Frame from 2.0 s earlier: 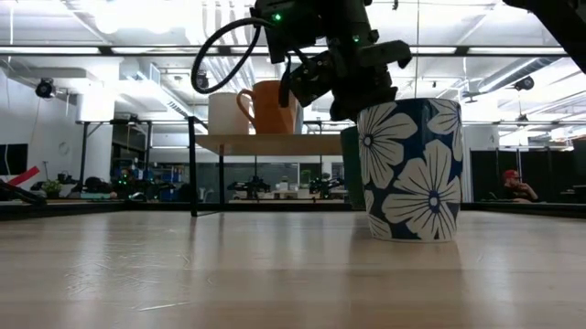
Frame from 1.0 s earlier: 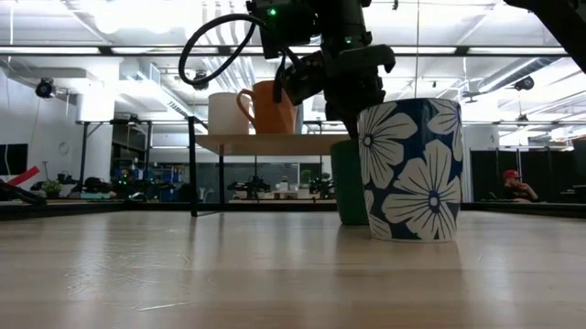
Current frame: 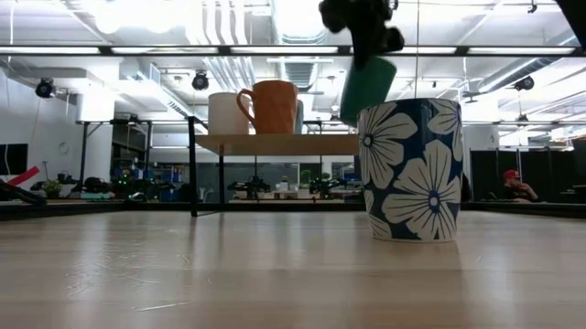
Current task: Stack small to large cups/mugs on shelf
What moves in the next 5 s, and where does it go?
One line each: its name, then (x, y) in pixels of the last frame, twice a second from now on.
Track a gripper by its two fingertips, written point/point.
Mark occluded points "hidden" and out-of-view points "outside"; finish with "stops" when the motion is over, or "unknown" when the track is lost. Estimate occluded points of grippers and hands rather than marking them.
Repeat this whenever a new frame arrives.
dark green cup: (366, 92) (371, 94) (376, 100) (378, 104) (375, 106) (356, 107) (343, 106) (337, 108) (333, 110) stops
robot's right gripper: (360, 70)/(360, 70) (363, 83)/(363, 83) (364, 82)/(364, 82) (370, 93)/(370, 93) (370, 94)/(370, 95) (353, 93)/(353, 93) (343, 92)/(343, 92) (340, 93)/(340, 93) (331, 105)/(331, 105) (332, 95)/(332, 95) (325, 93)/(326, 96)

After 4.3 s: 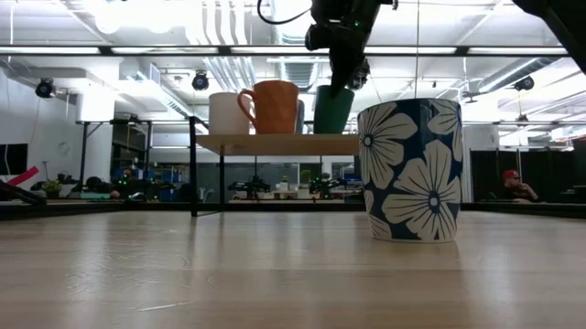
blue mug with white flowers: (410, 170) (410, 170) (410, 170) (410, 170) (410, 170) (410, 170) (410, 170) (399, 171) (397, 171) (406, 170) (406, 169)
robot's left gripper: outside outside (127, 0)/outside (141, 9)/(137, 7) (205, 91)/(202, 89) (221, 106)/(221, 105) (272, 128)/(272, 128) (320, 160)/(320, 160) (346, 129)/(346, 129) (350, 158)/(350, 158) (352, 158)/(352, 158)
robot's right gripper: (330, 98)/(330, 98) (331, 95)/(331, 97) (320, 78)/(321, 82) outside/(349, 11) outside (446, 76)/(446, 76) (477, 84)/(477, 84) (463, 147)/(463, 147) (408, 171)/(408, 171) (376, 157)/(376, 157) (403, 160)/(403, 160)

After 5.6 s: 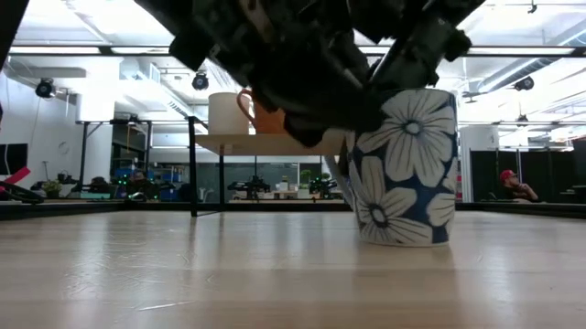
blue mug with white flowers: (399, 167) (408, 168) (410, 169) (412, 169) (412, 169) (412, 169) (418, 169) (425, 168) (431, 168) (403, 126) (355, 73)
robot's left gripper: (380, 123)/(380, 123) (398, 106)/(398, 106) (397, 83)/(397, 83) (295, 88)/(294, 88) (301, 136)/(278, 130) (343, 127)/(318, 117) (368, 116)/(346, 101) (373, 148)/(353, 130) (375, 140)/(373, 137) (359, 103)/(359, 100) (328, 50)/(330, 49)
robot's right gripper: (343, 174)/(343, 174) (343, 144)/(344, 144) (359, 104)/(359, 104) (355, 6)/(356, 9) outside outside outside outside outside outside outside

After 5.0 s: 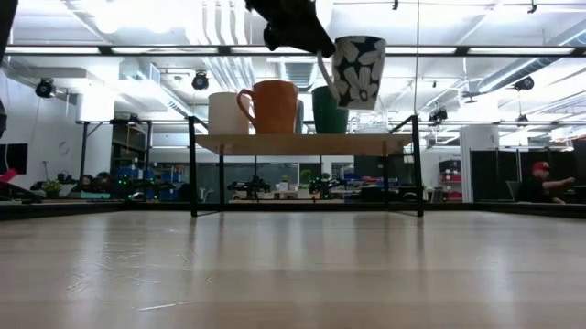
blue mug with white flowers: (355, 73) (351, 82) (351, 88) (351, 93) (346, 99) stops
robot's left gripper: (328, 50)/(330, 49) (319, 67)/(321, 66) (328, 67)/(330, 65) (328, 71)/(331, 68) (325, 79)/(328, 77) (322, 83)/(325, 81) (322, 83)/(324, 81) (321, 84)/(324, 81) (318, 86)/(326, 80) (322, 71)/(329, 64) (307, 32)/(313, 24)

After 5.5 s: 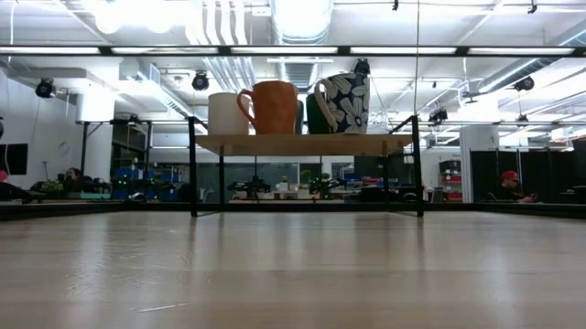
robot's left gripper: outside outside (141, 33)/(141, 33) (118, 127)/(118, 127) (150, 134)/(150, 134) (168, 70)/(168, 70) (150, 96)/(150, 96) (148, 99)/(148, 99) (148, 97)/(148, 97) (144, 38)/(144, 38) (143, 36)/(143, 36)
robot's right gripper: outside outside (469, 77)/(469, 77) (485, 59)/(485, 59) (498, 148)/(498, 148) (494, 156)/(494, 156) (492, 154)/(492, 154) (492, 154)/(492, 154) (472, 131)/(472, 131) (457, 73)/(457, 73) (460, 83)/(460, 83)

